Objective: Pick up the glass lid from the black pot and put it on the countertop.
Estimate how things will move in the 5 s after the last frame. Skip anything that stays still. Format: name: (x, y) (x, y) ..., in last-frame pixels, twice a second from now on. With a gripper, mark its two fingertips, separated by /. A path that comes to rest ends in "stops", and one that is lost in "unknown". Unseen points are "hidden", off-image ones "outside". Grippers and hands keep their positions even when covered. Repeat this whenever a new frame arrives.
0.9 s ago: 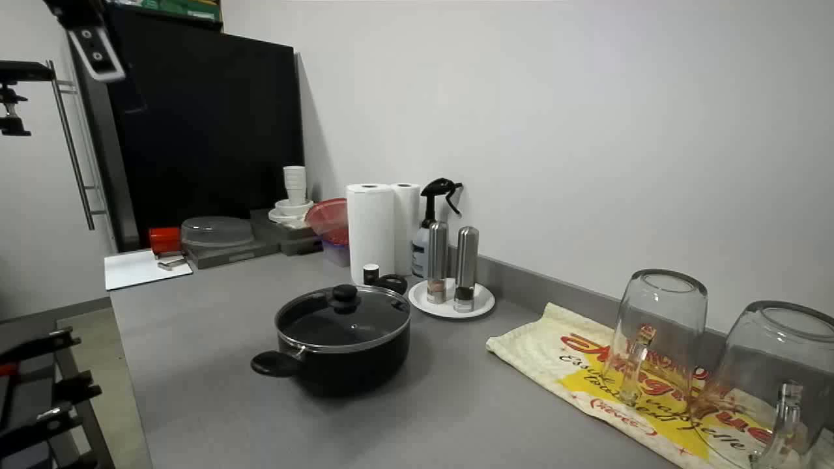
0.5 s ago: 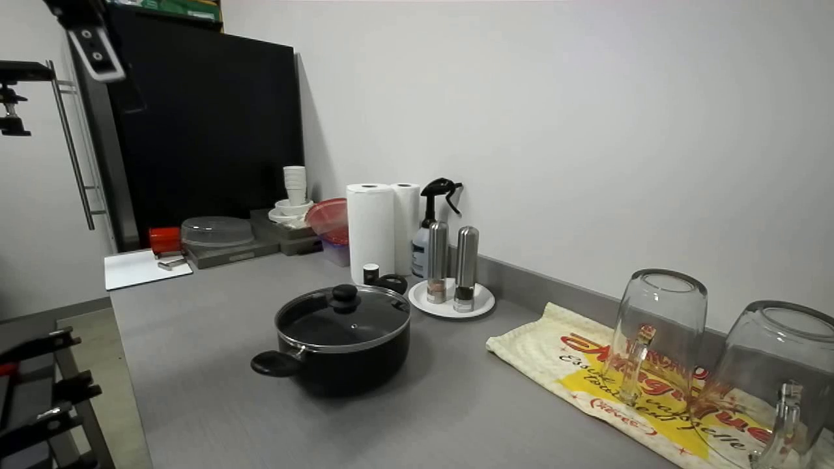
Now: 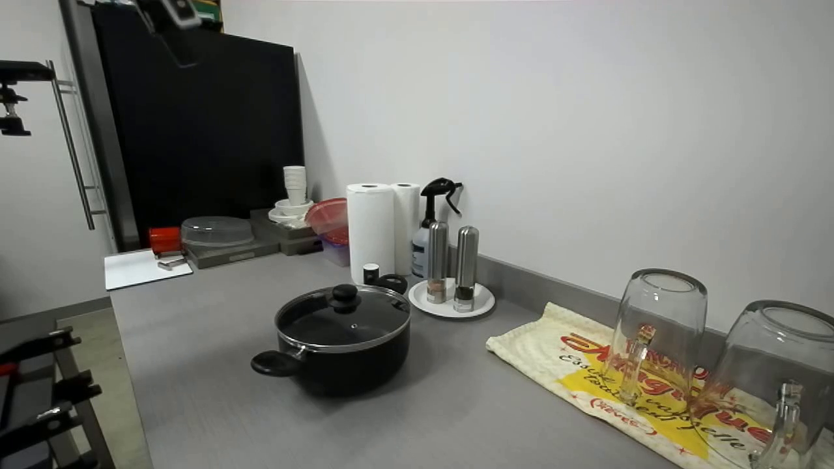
glass lid with black knob: (343, 317) (343, 317) (343, 317) (343, 317) (343, 317) (343, 317) (343, 317) (343, 317) (343, 317) (344, 316) (349, 275)
gripper: (196, 22)/(195, 61) (307, 57)/(281, 81) (351, 166)/(322, 173) (346, 225)/(318, 225) (349, 256)/(321, 253) (374, 265)/(346, 262) (372, 285)/(346, 279) (359, 292)/(335, 283) (352, 302)/(331, 293) (348, 303)/(335, 297) (352, 289)/(339, 284)

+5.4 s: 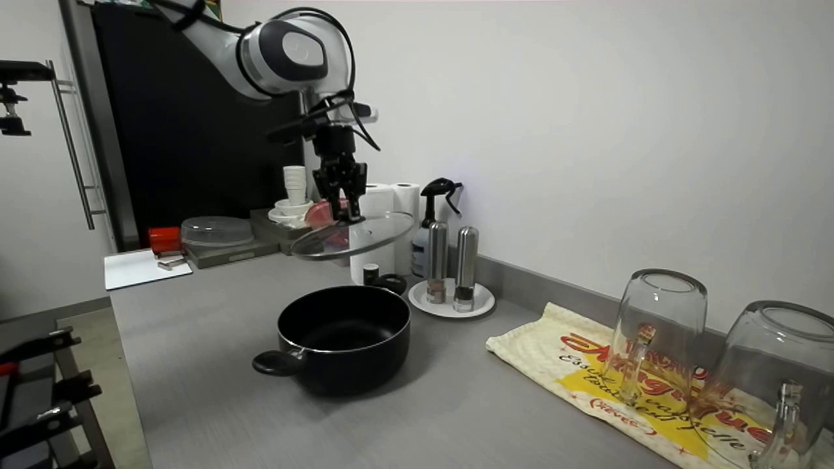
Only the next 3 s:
glass lid with black knob: (353, 234) (295, 192) (257, 216) (242, 253) (228, 283) (222, 291) (219, 296)
gripper: (355, 219)/(339, 220) (297, 175)/(281, 178) (262, 202)/(246, 205) (252, 253)/(237, 254) (234, 272)/(220, 271) (227, 282)/(212, 280) (227, 284)/(208, 281)

